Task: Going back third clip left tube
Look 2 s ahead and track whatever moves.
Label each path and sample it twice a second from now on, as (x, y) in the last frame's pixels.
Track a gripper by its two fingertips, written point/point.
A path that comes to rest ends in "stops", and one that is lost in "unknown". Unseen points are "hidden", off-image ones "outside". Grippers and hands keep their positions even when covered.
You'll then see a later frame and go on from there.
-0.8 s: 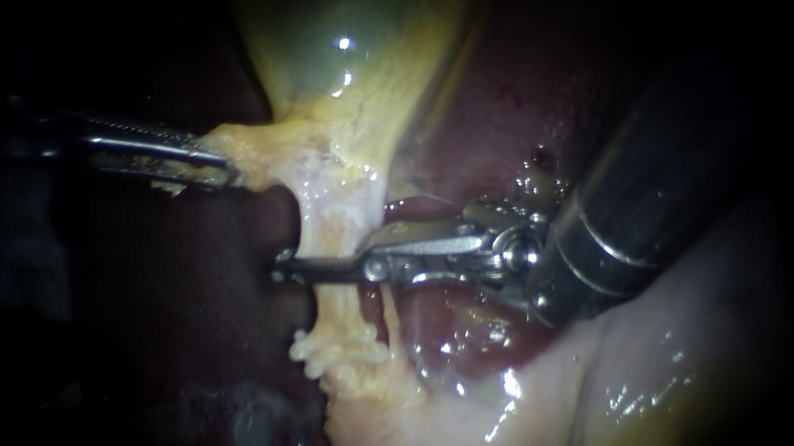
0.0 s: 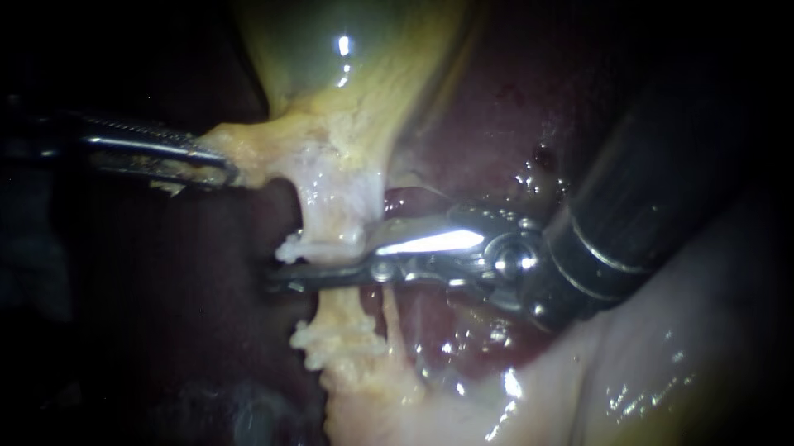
white surgical clip: (320, 249) (335, 235) (327, 239) (321, 242) (321, 242)
right gripper: (283, 254)/(266, 284) (310, 227)/(299, 271) (374, 230)/(371, 295) (435, 228)/(438, 310) (471, 211)/(476, 294)

